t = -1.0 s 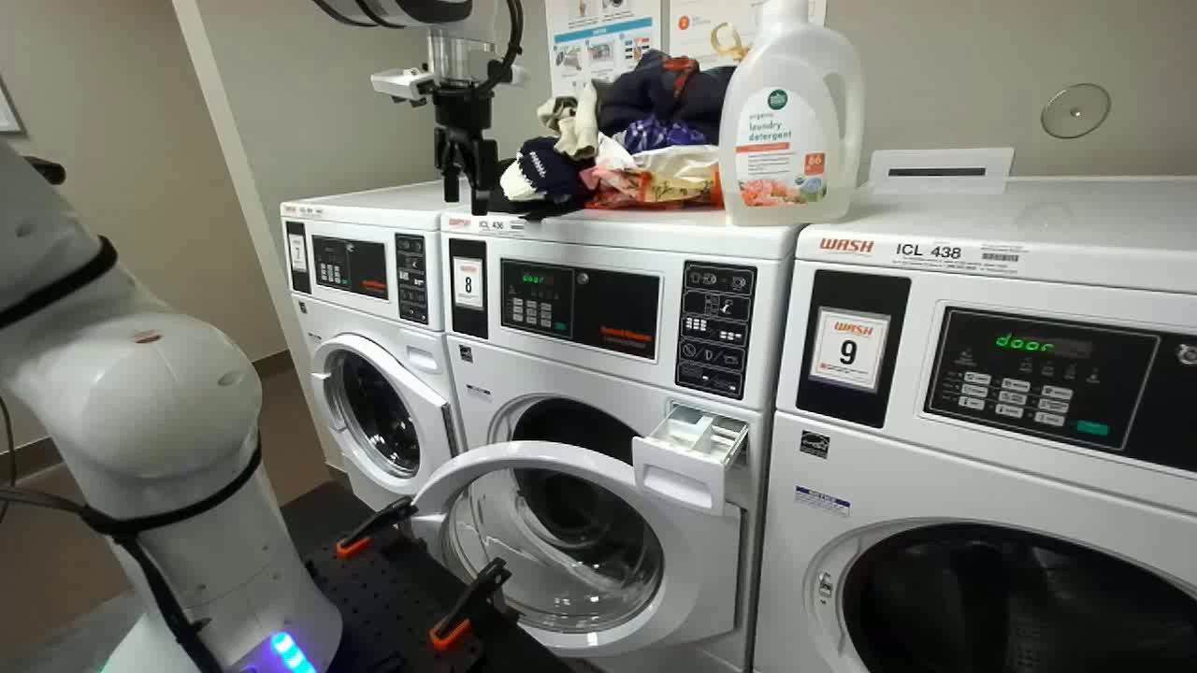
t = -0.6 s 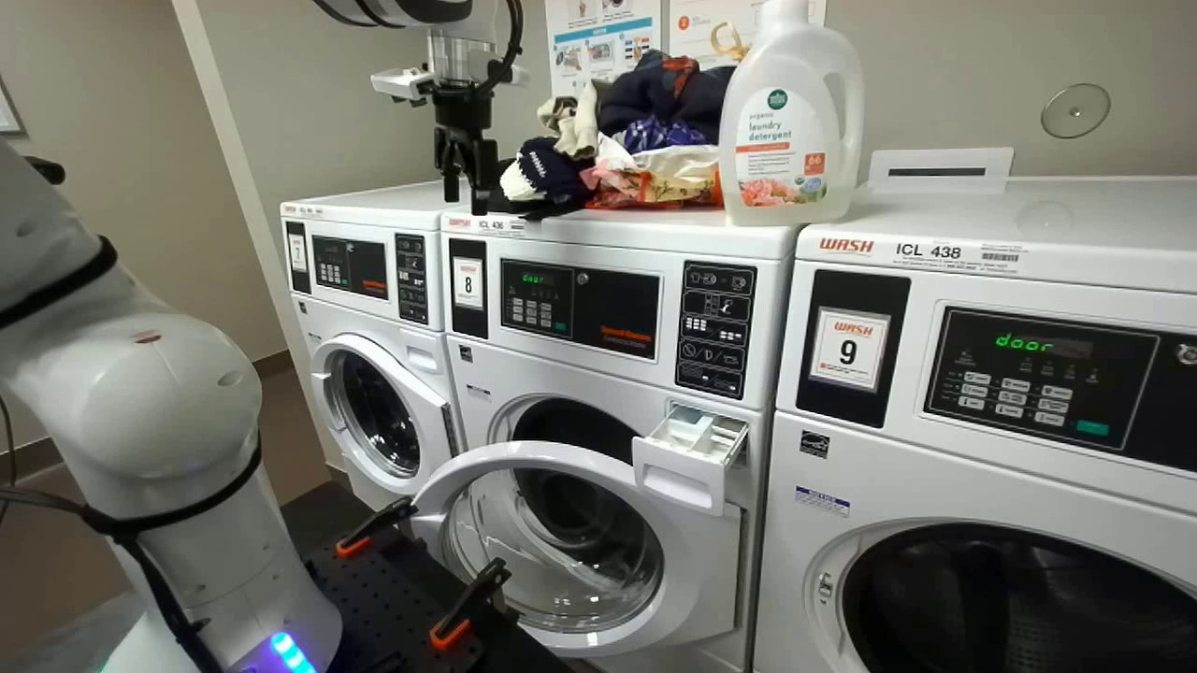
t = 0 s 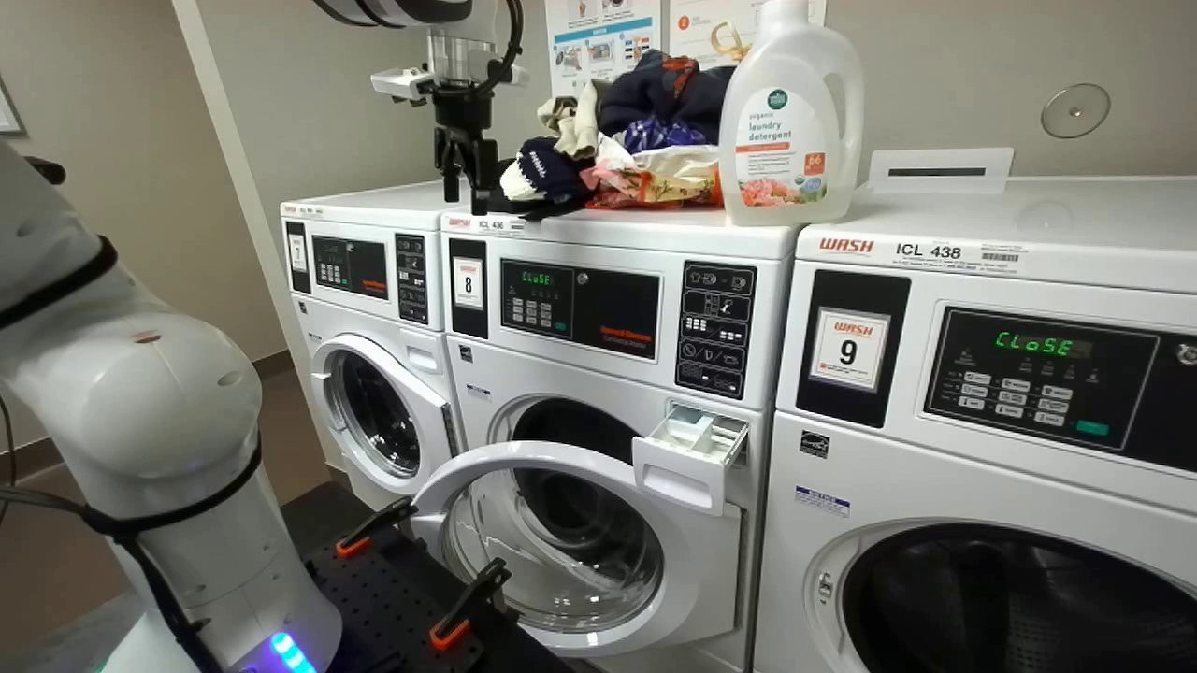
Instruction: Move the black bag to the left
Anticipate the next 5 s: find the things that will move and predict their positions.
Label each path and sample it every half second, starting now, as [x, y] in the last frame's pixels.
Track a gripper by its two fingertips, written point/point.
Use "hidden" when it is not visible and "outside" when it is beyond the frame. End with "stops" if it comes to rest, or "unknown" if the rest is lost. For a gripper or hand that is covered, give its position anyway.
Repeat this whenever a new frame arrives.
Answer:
gripper: [481, 215]/[454, 202] [481, 215]/[454, 202] [481, 216]/[454, 203] [490, 205]/[460, 196] [493, 177]/[460, 172] [495, 178]/[462, 172] [501, 165]/[467, 163] [520, 165]/[487, 171] [530, 178]/[501, 184] [523, 182]/[511, 185] [517, 185]/[514, 186]

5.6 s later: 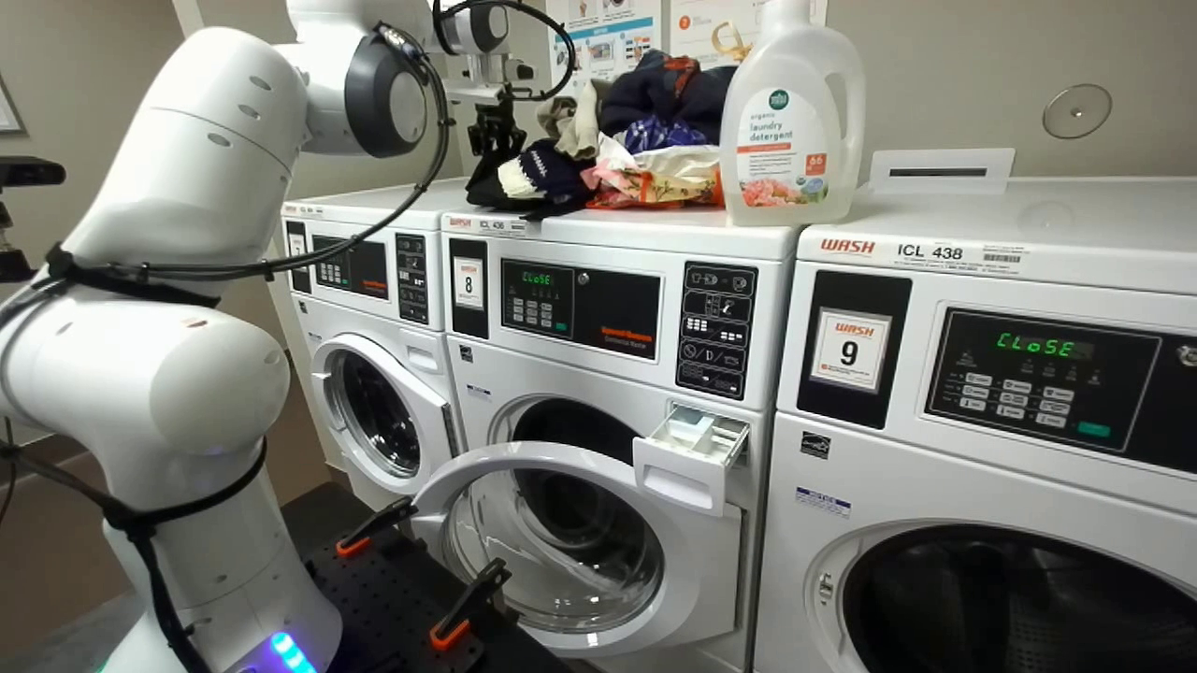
black bag: [503, 181] [490, 170] [477, 159] [475, 142] [475, 125] [474, 108] [460, 108] [433, 143] [416, 177] [413, 189] [413, 189]
navy and white knit garment: [544, 176] [540, 175] [536, 174] [527, 169] [519, 164] [510, 159] [502, 159] [485, 168] [476, 175] stops
cream cloth: [572, 125] [571, 126] [571, 127] [569, 129] [567, 131] [565, 133] [565, 134] [560, 140] stops
gripper: [503, 176]/[500, 175] [479, 161]/[476, 160] [459, 144]/[456, 143] [446, 127]/[443, 126] [444, 104]/[441, 103] [457, 79]/[454, 77] [445, 81]/[443, 79] [403, 110]/[400, 108] [392, 136]/[378, 128] [434, 115]/[400, 99] [497, 67]/[461, 64]

